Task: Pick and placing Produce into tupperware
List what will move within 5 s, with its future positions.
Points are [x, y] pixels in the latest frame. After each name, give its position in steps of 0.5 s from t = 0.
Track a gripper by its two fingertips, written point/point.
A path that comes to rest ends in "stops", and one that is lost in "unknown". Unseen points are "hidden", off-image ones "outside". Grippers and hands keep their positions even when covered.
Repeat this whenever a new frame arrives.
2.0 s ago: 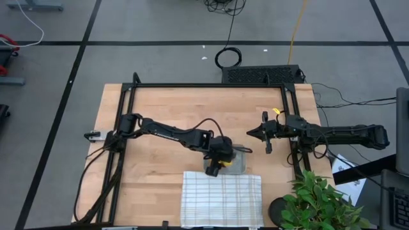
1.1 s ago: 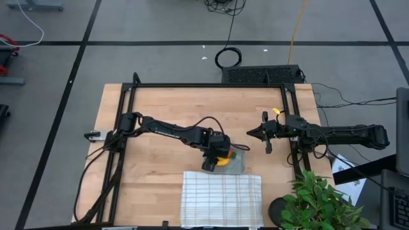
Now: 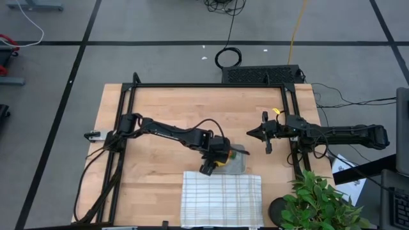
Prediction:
robot's left gripper: [222, 158]/[218, 165] [221, 153]/[218, 161] [220, 151]/[218, 159] [219, 152]/[217, 159] [219, 151]/[216, 161] [221, 149]/[217, 159] [224, 146]/[222, 152] [220, 139]/[220, 139] [206, 120]/[206, 120] [197, 122]/[197, 122] [179, 121]/[179, 121]

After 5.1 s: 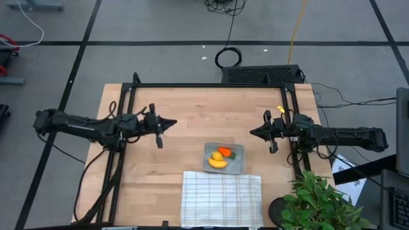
robot's left gripper: [177, 122]/[177, 122] [169, 124]/[169, 124] [161, 131]/[161, 131] stops

